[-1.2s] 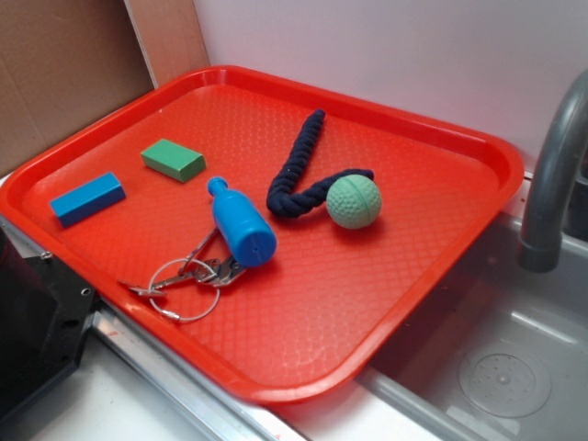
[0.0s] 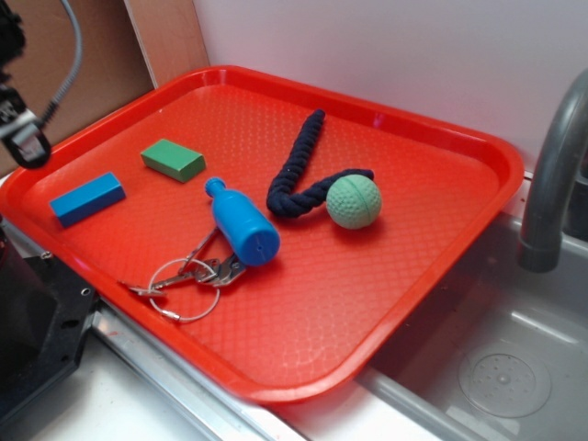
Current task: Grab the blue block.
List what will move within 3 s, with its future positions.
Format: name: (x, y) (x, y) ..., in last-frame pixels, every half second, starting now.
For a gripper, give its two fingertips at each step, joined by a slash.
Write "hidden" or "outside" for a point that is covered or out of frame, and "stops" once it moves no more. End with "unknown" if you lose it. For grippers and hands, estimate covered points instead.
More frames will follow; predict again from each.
robot's right gripper: (35, 126)/(55, 145) (89, 180)/(112, 203) (95, 185)/(114, 202) (95, 174)/(115, 189) (95, 40)/(132, 49) outside outside

